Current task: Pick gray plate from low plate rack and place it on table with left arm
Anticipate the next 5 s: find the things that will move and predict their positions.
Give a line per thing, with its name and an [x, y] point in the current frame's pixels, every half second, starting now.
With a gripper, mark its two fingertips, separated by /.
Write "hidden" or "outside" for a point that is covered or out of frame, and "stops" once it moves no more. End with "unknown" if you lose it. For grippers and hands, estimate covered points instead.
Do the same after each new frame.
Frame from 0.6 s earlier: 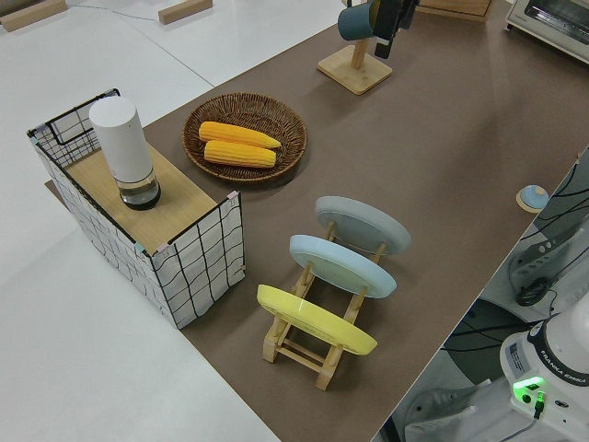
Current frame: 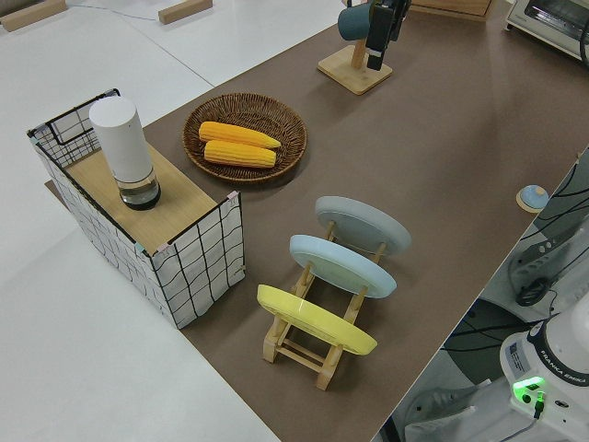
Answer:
gray plate: [363, 227] [363, 227] [363, 227] [363, 227] [363, 227] [363, 227] [363, 227] [363, 227] [363, 223] [363, 214] [363, 205]
black robot gripper: [374, 68]/[391, 40] [372, 70]/[390, 43] [371, 73]/[388, 46] [368, 89]/[385, 66] [364, 114]/[382, 97] [360, 139]/[379, 129] [360, 169]/[375, 160] [361, 200]/[372, 190] [362, 215]/[369, 205] [362, 205]/[368, 197] [362, 195]/[366, 189]

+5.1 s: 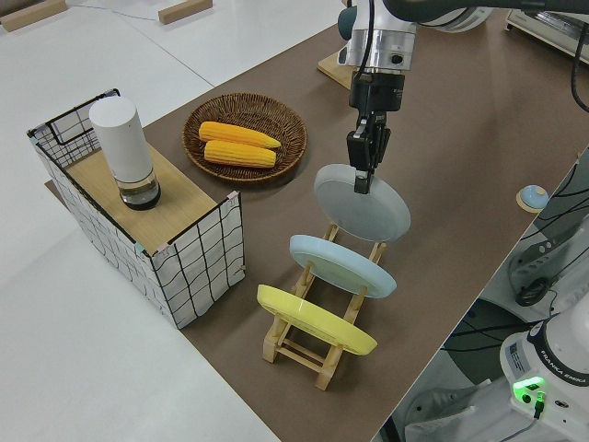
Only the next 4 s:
gray plate: [363, 203] [383, 173] [404, 143] [407, 151] [405, 161] [402, 169] [399, 177] stops
black robot gripper: [362, 192]/[365, 187] [381, 170]/[384, 164] [401, 148]/[403, 142] [404, 159]/[407, 153] [397, 150]/[403, 139] [384, 130]/[396, 109] [372, 110]/[388, 80] [376, 80]/[396, 54] [379, 63]/[400, 39]

